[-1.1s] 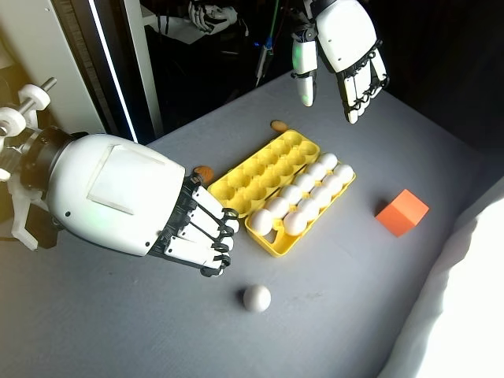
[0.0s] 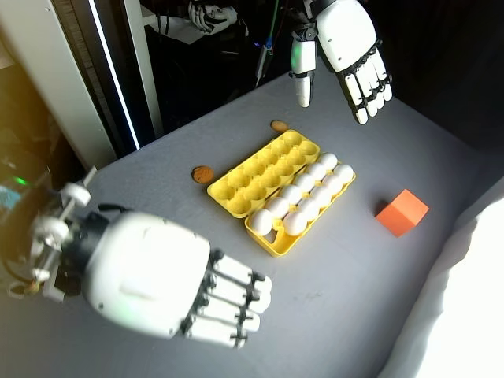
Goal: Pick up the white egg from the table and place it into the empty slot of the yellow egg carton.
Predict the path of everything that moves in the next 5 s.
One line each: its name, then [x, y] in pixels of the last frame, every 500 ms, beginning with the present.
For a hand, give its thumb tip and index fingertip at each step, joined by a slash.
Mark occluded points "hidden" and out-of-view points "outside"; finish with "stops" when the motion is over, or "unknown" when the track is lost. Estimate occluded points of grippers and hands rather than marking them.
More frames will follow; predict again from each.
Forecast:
left robot hand: [213, 272]/[269, 284] [232, 287]/[277, 309] [246, 298]/[285, 317] [249, 293]/[283, 308] [246, 295]/[276, 309] [246, 295]/[271, 306] [246, 295]/[272, 305] [262, 275]/[289, 282] [260, 236]/[286, 237] [265, 237]/[291, 237] [270, 242]/[299, 241]

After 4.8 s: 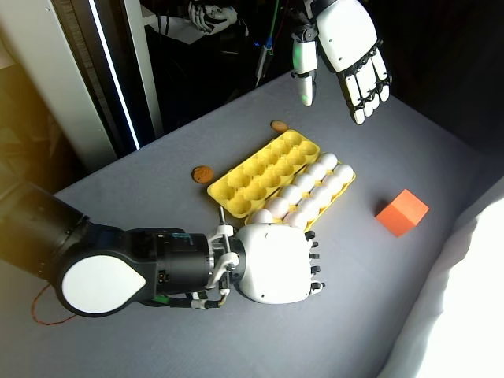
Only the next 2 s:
left robot hand: [271, 243]/[298, 242] [269, 241]/[301, 239] [268, 239]/[303, 236] [266, 234]/[311, 234] [264, 228]/[320, 233]

